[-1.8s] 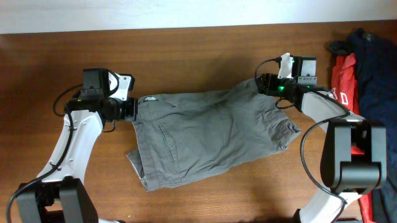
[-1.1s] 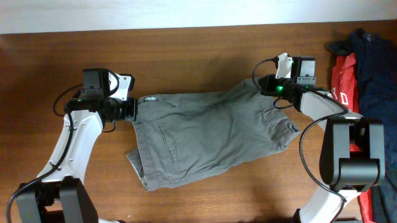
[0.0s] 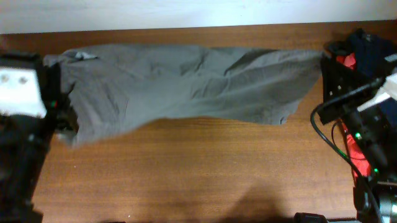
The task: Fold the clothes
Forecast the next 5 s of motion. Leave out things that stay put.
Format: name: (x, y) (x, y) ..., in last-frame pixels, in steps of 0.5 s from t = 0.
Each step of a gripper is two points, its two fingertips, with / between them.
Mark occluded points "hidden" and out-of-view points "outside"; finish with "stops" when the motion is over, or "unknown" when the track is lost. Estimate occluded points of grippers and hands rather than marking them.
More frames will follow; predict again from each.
grey shorts: (174, 89) (181, 75) (177, 70) (163, 108) (193, 96) (194, 97) (195, 98) (196, 99) stops
robot's left gripper: (59, 68)/(59, 68) (82, 34)/(82, 34) (47, 39)/(47, 39) (33, 67)/(33, 67) (87, 16)/(87, 16) (87, 30)/(114, 31) (77, 58)/(106, 57) (90, 86)/(117, 83) (105, 106)/(129, 103) (110, 116)/(132, 113) (109, 116)/(131, 113)
robot's right gripper: (323, 62)/(324, 62) (313, 47)/(313, 47) (336, 48)/(336, 48) (347, 56)/(347, 56) (309, 21)/(309, 21) (276, 30)/(290, 31) (281, 45)/(299, 42) (275, 98)/(295, 100) (240, 142)/(256, 142) (247, 146)/(248, 146) (261, 116)/(278, 113)

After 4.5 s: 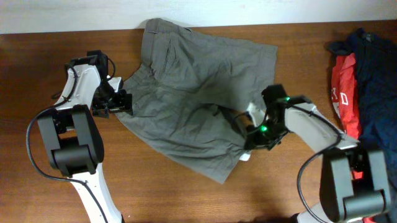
grey shorts: (198, 98) (199, 98) (200, 97) (201, 97) (205, 98) (210, 99) (210, 98) (210, 98) (210, 98) (210, 98) (214, 99)
robot's right gripper: (247, 146)/(248, 146) (261, 116)/(278, 113) (256, 136)/(272, 139) (264, 124)/(264, 124) (276, 119)/(287, 122) (266, 134)/(277, 138) (257, 114)/(259, 114) (272, 118)/(278, 122) (277, 124)/(284, 129) (274, 118)/(279, 122) (276, 118)/(276, 118)

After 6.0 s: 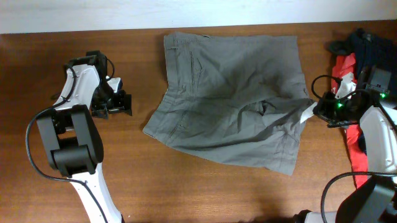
robot's left gripper: (109, 117)/(131, 113) (109, 116)/(131, 113) (109, 115)/(131, 112) (109, 115)/(131, 112) (109, 116)/(131, 112) (109, 116)/(131, 113) (109, 114)/(131, 110) (109, 109)/(131, 106) (109, 110)/(131, 107) (101, 88)/(124, 84) (117, 97)/(141, 93)
robot's right gripper: (314, 110)/(314, 110) (307, 111)/(319, 119) (299, 122)/(305, 127) (283, 108)/(283, 108) (293, 120)/(301, 126) (303, 115)/(314, 126) (308, 107)/(319, 118) (288, 97)/(288, 97) (295, 106)/(298, 110) (324, 98)/(329, 104) (324, 87)/(334, 89)

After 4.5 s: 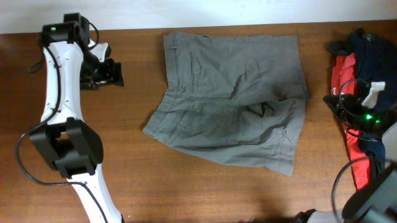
grey shorts: (232, 102) (232, 102) (232, 102) (220, 107) (210, 112) (203, 115) (202, 117) (203, 117) (203, 117) (210, 120) (214, 122)
robot's left gripper: (101, 88)/(124, 84) (117, 97)/(141, 93) (136, 138)/(156, 131) (142, 134)/(142, 134) (103, 144)/(103, 144) (109, 129)/(110, 129) (134, 102)/(138, 101) (146, 102)/(153, 103) (146, 106)/(154, 108) (144, 106)/(152, 108) (143, 98)/(152, 100)
robot's right gripper: (324, 98)/(329, 104) (324, 87)/(334, 89) (317, 87)/(327, 89) (317, 87)/(327, 89) (304, 96)/(315, 102) (271, 120)/(278, 122) (285, 134)/(285, 134) (276, 141)/(290, 146) (267, 142)/(272, 144) (283, 149)/(283, 150) (287, 143)/(297, 147)

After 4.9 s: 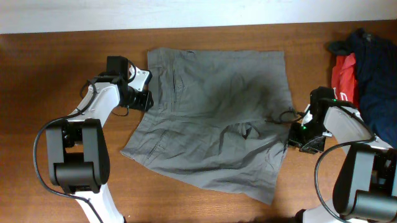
grey shorts: (214, 122) (214, 122) (215, 122) (218, 122) (218, 122) (218, 122) (203, 118) (180, 111) stops
robot's left gripper: (143, 100)/(152, 102) (143, 97)/(152, 99) (143, 97)/(152, 99) (143, 97)/(152, 99) (142, 88)/(155, 89) (162, 91)/(162, 91) (133, 86)/(133, 86) (110, 91)/(115, 89) (84, 86)/(108, 79) (89, 136)/(112, 123) (111, 177)/(130, 162)
robot's right gripper: (289, 145)/(299, 149) (274, 146)/(284, 149) (279, 155)/(279, 155) (291, 155)/(297, 156) (287, 148)/(298, 153) (282, 142)/(293, 147) (280, 141)/(293, 147) (267, 140)/(284, 144) (243, 152)/(256, 150) (234, 156)/(254, 155) (240, 164)/(266, 167)

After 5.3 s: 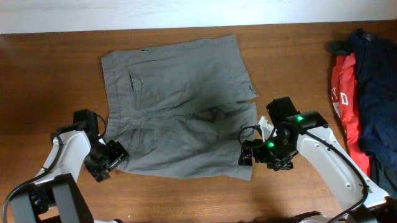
robot's left gripper: (110, 175)/(126, 160) (114, 164)/(114, 164) (114, 164)/(114, 164) (114, 164)/(114, 164) (114, 167)/(114, 167) (111, 162)/(116, 158) (113, 171)/(126, 159) (122, 168)/(122, 168) (121, 176)/(128, 170) (116, 178)/(130, 167) (123, 172)/(123, 172)
robot's right gripper: (240, 164)/(267, 167) (239, 165)/(266, 166) (233, 178)/(258, 179) (243, 184)/(245, 185) (261, 166)/(261, 166) (268, 160)/(268, 160) stops

